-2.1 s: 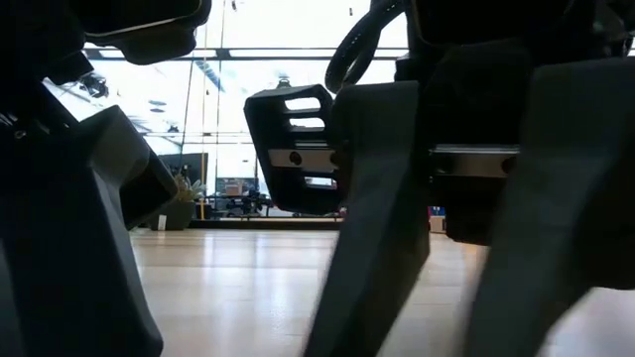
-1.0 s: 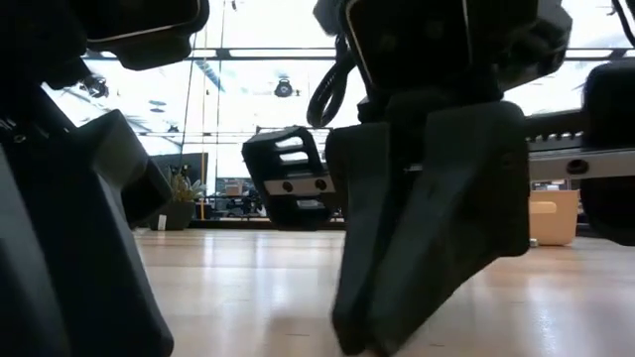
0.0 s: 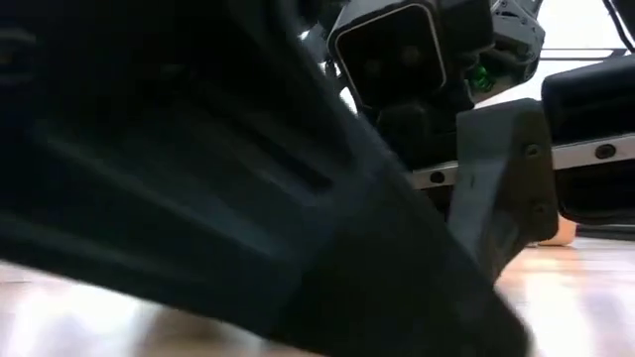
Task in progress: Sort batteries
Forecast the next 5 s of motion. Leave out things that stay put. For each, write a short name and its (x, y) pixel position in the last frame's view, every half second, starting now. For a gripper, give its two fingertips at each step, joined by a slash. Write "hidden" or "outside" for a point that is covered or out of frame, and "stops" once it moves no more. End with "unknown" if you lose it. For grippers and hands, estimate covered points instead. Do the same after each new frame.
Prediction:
silver Energizer battery: hidden hidden hidden hidden hidden hidden hidden (249, 158) (235, 136) (228, 126) (228, 123)
robot's left gripper: outside (376, 307)/(402, 330) (297, 201)/(300, 204) (131, 72)/(123, 62) (87, 48)/(82, 42) (88, 6)/outside (97, 1)/outside (186, 67)/(187, 34) (212, 140)/(226, 103) (219, 139)/(227, 120) (226, 129)/(230, 120)
robot's right gripper: (429, 329)/(327, 323) (393, 291)/(325, 292) (503, 352)/(387, 333) outside/(561, 287) outside outside (374, 233)/(362, 233) (284, 142)/(277, 144) (260, 119)/(255, 121) stops

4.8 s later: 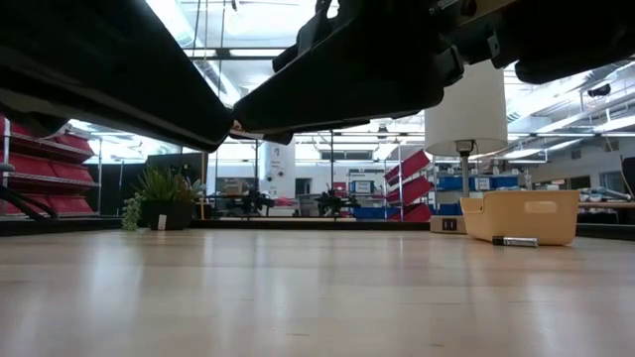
silver Energizer battery: (227, 127) (229, 116) (241, 59) hidden hidden hidden hidden hidden hidden hidden hidden
robot's left gripper: (224, 131)/(228, 122) (235, 113)/(240, 103) (216, 74)/(219, 62) outside outside outside outside outside outside outside outside
robot's right gripper: (256, 117)/(252, 119) (262, 112)/(250, 118) (318, 171)/(286, 178) (343, 232)/(316, 232) (340, 232)/(319, 236) (359, 209)/(336, 220) (357, 206)/(336, 219) (353, 202)/(333, 217) stops

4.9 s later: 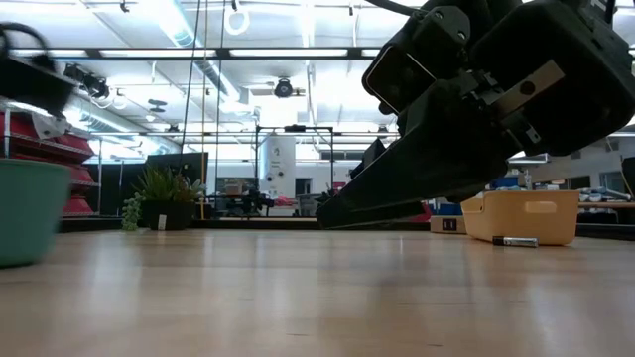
green plastic basket: (8, 212) (146, 214) (260, 210) (269, 214) stops
robot's left gripper: outside (141, 201)/(140, 203) (261, 191)/(261, 193) (266, 215)/(266, 216) (282, 200)/(280, 206) (298, 164)/(298, 169) (266, 125)/(267, 125) (248, 146)/(252, 144) (264, 125)/(269, 121) (249, 137)/(254, 133) (249, 137)/(254, 133)
robot's right gripper: (350, 199)/(331, 214) (372, 222)/(351, 235) (400, 178)/(387, 191) (403, 126)/(398, 137) (405, 116)/(403, 124) (418, 130)/(420, 135) (454, 149)/(456, 153) (488, 159)/(489, 160) (508, 152)/(508, 152) (530, 190)/(530, 190) (544, 243)/(540, 238)

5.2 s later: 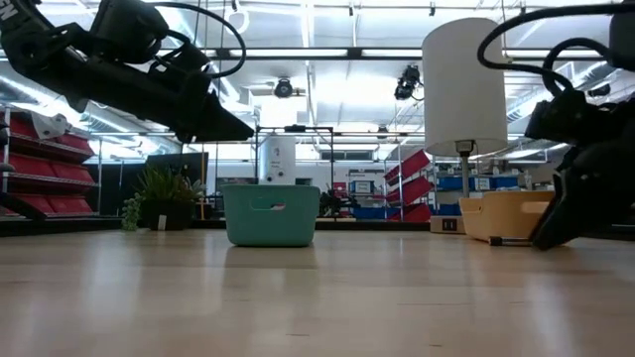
slim black and silver battery: (512, 241) (511, 241) (511, 241) (512, 241) (503, 233) (445, 190) (388, 146) (335, 118) (299, 150) (278, 170) hidden
robot's left gripper: (249, 137)/(254, 133) (249, 139)/(254, 134) (249, 139)/(254, 135) (246, 146)/(251, 142) (247, 146)/(251, 142) (245, 151)/(249, 147) (246, 150)/(250, 145) (247, 145)/(252, 139) (244, 154)/(248, 148) (242, 158)/(245, 153) (237, 166)/(241, 161)
robot's right gripper: (538, 247)/(536, 242) (521, 237)/(516, 229) (500, 240)/(492, 232) (505, 250)/(500, 246) (508, 254)/(504, 252) (489, 236)/(486, 236) (411, 149)/(410, 150) (313, 101)/(313, 102) (283, 164)/(284, 163) (289, 148)/(295, 148) (407, 142)/(411, 140)

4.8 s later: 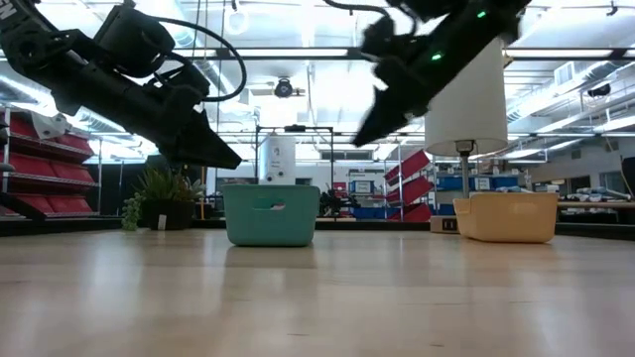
yellow plastic basket: (506, 217) (506, 217) (506, 217) (502, 217) (496, 217) (469, 213) (444, 211) (431, 213) (433, 215) (429, 216) (415, 216)
robot's left gripper: (237, 167)/(241, 162) (237, 165)/(239, 160) (235, 164)/(236, 159) (232, 168)/(234, 164) (231, 171)/(232, 167) (231, 170)/(232, 166) (230, 171)/(232, 167) (227, 176)/(229, 172) (224, 181)/(226, 177) stops
robot's right gripper: (348, 144)/(351, 144) (485, 140)/(493, 137) (544, 177)/(554, 174) (539, 196)/(549, 195) (522, 205)/(526, 205) (483, 185)/(483, 185) (464, 183)/(470, 187) (447, 144)/(455, 155) (517, 190)/(523, 194) (491, 211)/(494, 214) (446, 196)/(447, 198)

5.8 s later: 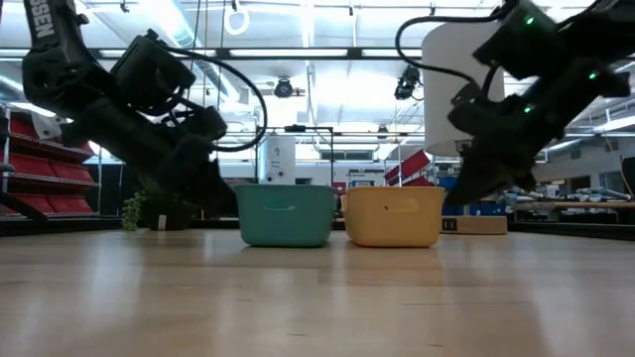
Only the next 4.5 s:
robot's left gripper: (244, 216)/(248, 215) (250, 223)/(253, 221) (253, 220)/(256, 218) (253, 217)/(258, 216) (254, 215)/(259, 213) (250, 203)/(254, 200) (225, 153)/(226, 147) (219, 69)/(217, 54) (198, 58)/(198, 57) (203, 58)/(203, 57)
robot's right gripper: (447, 205)/(447, 205) (438, 227)/(438, 227) (435, 223)/(435, 223) (415, 210)/(415, 210) (411, 208)/(411, 208) (407, 189)/(407, 189) (422, 140)/(422, 140) (449, 53)/(449, 53) (476, 19)/(476, 19) outside

